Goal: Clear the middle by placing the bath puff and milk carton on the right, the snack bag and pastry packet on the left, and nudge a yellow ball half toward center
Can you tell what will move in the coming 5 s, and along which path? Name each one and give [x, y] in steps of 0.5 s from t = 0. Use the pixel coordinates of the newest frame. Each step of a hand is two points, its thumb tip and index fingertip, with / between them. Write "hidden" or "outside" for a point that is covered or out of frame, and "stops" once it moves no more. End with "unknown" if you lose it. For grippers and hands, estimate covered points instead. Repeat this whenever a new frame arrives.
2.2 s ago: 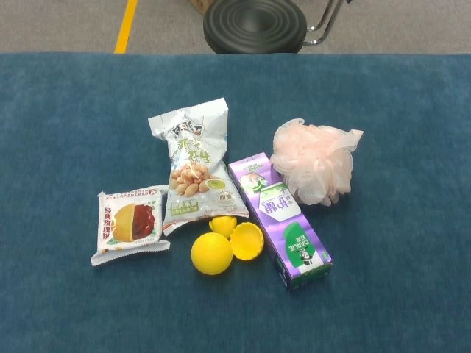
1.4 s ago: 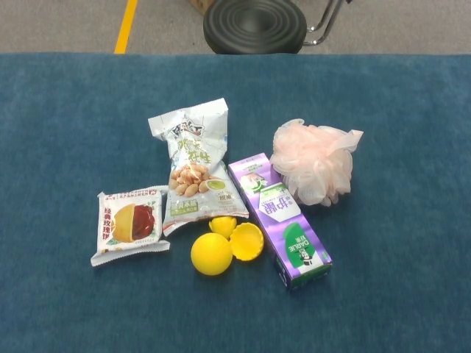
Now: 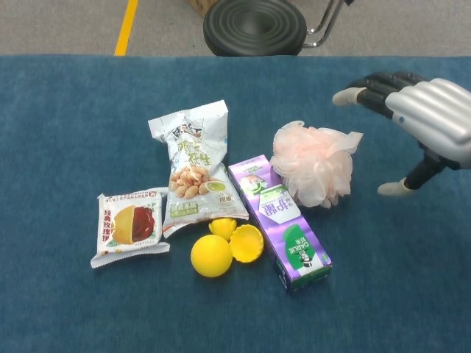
pink bath puff: [313, 164] [313, 164] [310, 165] [342, 166] [395, 181] [465, 250] [466, 290] [445, 280] [438, 278] stops
right robot hand: [380, 190]/[335, 100] [346, 190]/[305, 106] [313, 203]/[272, 124] [316, 179]/[309, 141] [367, 186]/[360, 150] [449, 248]/[443, 214] [470, 293]/[460, 249] [465, 284]/[413, 191] [426, 209]/[363, 102] [350, 185]/[270, 121] [351, 251]/[263, 210]

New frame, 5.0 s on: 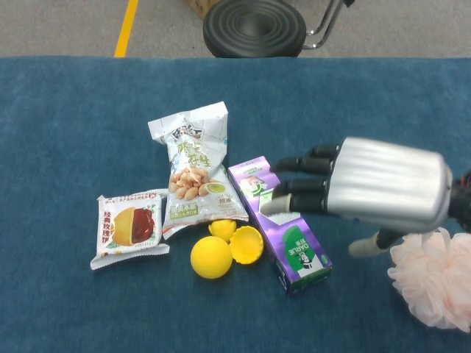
pink bath puff: [438, 278] [438, 278] [438, 278] [438, 278] [446, 282] [458, 288] [470, 291] [470, 298] [465, 299] stops
purple carton: [279, 223] [277, 223] [273, 219] [292, 220] [331, 237] [378, 257] [427, 274] [411, 287] [402, 287] [397, 286] [397, 286]
square pastry packet: [130, 227] [130, 227] [130, 227] [130, 229] [130, 231] [130, 233] [130, 235] [136, 248] [127, 252] [122, 251] [122, 251]
white peanut snack bag: [197, 169] [197, 169] [197, 169] [198, 172] [198, 174] [199, 175] [199, 176] [205, 189] [196, 194] [192, 193] [192, 193]
yellow ball: [211, 257] [211, 257] [210, 261] [209, 264] [209, 266] [210, 268] [210, 269] [215, 282] [207, 287] [202, 286] [202, 286]
yellow scalloped half shell: [246, 244] [244, 247] [241, 254] [251, 261] [254, 264] [255, 266] [256, 268] [262, 281] [254, 285] [249, 284] [249, 284]
small yellow toy chick: [222, 229] [222, 229] [223, 232] [224, 235] [224, 237] [224, 238] [225, 240] [230, 253] [221, 257] [217, 256] [217, 256]
left robot hand: outside outside outside outside outside outside outside outside outside [58, 296]/[97, 185] [71, 287]/[107, 182]
right robot hand: [351, 251]/[263, 210] [329, 256]/[244, 224] [311, 256]/[233, 230] [320, 261]/[257, 238] [358, 280]/[297, 255] [407, 301]/[344, 273] [451, 316]/[377, 278] [414, 299]/[315, 221] [409, 218]/[346, 87] [420, 170]/[377, 15] [428, 163]/[395, 1]

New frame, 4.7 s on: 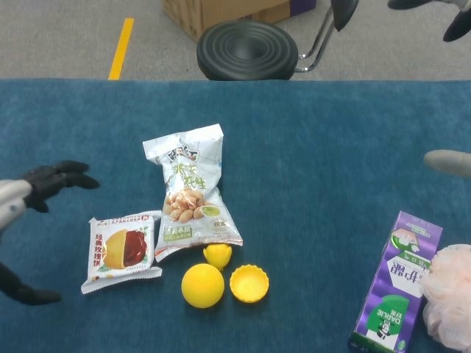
square pastry packet: [122, 251] [122, 251] [122, 251] [122, 251] [122, 251] [121, 250] [101, 248] [13, 241] [0, 240] stops
left robot hand: [58, 296]/[97, 185] [77, 283]/[112, 181] [90, 288]/[111, 193] [109, 282]/[109, 202] [121, 279]/[107, 210] [122, 283]/[109, 216] [93, 281]/[82, 216] [6, 275]/[0, 210] outside [139, 184]/[109, 132] [220, 221]/[204, 147]
right robot hand: [426, 158]/[386, 0] [430, 166]/[399, 2] [425, 172]/[394, 10] [427, 176]/[398, 18] [430, 179]/[401, 24] [430, 181]/[402, 27] [432, 180]/[406, 27] [431, 182]/[405, 29] [424, 182]/[397, 30] [434, 175]/[415, 18] [455, 161]/[450, 0]

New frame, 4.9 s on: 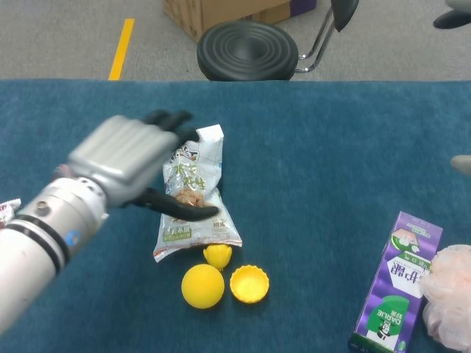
white peanut snack bag: [192, 193] [192, 193] [184, 191] [153, 189] [126, 190] [120, 190] [120, 190] [120, 190] [120, 190] [120, 190] [116, 190]
yellow ball: [202, 286] [202, 286] [202, 287] [154, 303] [87, 330] [49, 352] [54, 352] stops
left robot hand: [216, 211]/[197, 138] [246, 283]/[251, 207] [233, 274]/[235, 204] [194, 269]/[194, 200] [162, 265]/[160, 190] [177, 248]/[185, 169] [190, 240]/[191, 174] [178, 240]/[182, 192] [171, 229]/[178, 197] [164, 223]/[170, 197] [143, 218]/[148, 196]
right robot hand: [453, 162]/[447, 0] [465, 153]/[467, 0] [469, 154]/[470, 0] [467, 154]/[469, 0] [462, 153]/[465, 0] [458, 152]/[464, 0] [466, 151]/[470, 0] [463, 155]/[469, 0] [461, 159]/[468, 3] [462, 161]/[470, 7] [462, 163]/[470, 10]

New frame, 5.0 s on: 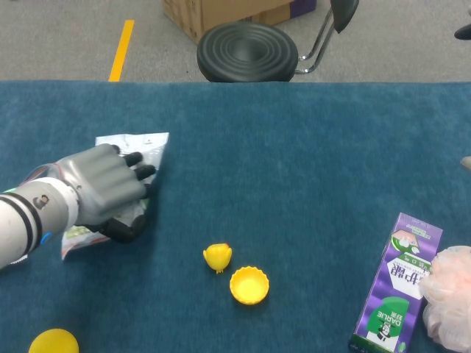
white peanut snack bag: [116, 190] [59, 190] [44, 191] stops
left robot hand: [143, 218]/[148, 196] [95, 218]/[98, 191] [118, 196]/[129, 163] [89, 160]/[108, 125] [19, 192]/[46, 141] [1, 263]/[38, 199] [3, 329]/[54, 258] [18, 352]/[93, 285] [30, 352]/[100, 299] [30, 352]/[89, 309] [30, 352]/[81, 319]
right robot hand: [462, 163]/[470, 10] [462, 163]/[470, 10] [463, 156]/[470, 4] outside [433, 61]/[434, 0] [430, 59]/[431, 0] [428, 55]/[429, 0] [435, 52]/[436, 0] [434, 67]/[435, 0] [434, 78]/[435, 0] [434, 84]/[435, 0]

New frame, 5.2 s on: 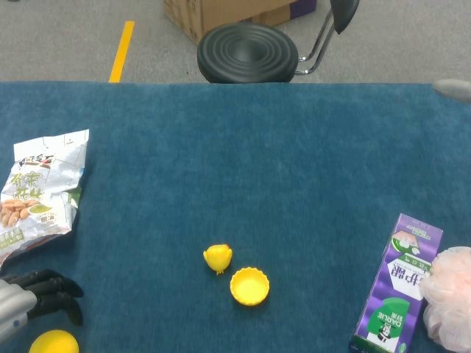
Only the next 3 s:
yellow ball: [54, 352] [58, 352] [81, 349] [150, 330] [183, 306] [189, 291] [188, 293]
left robot hand: [31, 352]/[79, 324] [35, 352]/[75, 329] [59, 352]/[98, 329] [134, 350]/[167, 309] [171, 329]/[201, 280] [147, 279]/[183, 213] [50, 203]/[77, 130]
right robot hand: [434, 86]/[436, 0] [436, 89]/[437, 0] [437, 89]/[438, 0] [444, 91]/[445, 0] [453, 94]/[454, 0] outside outside

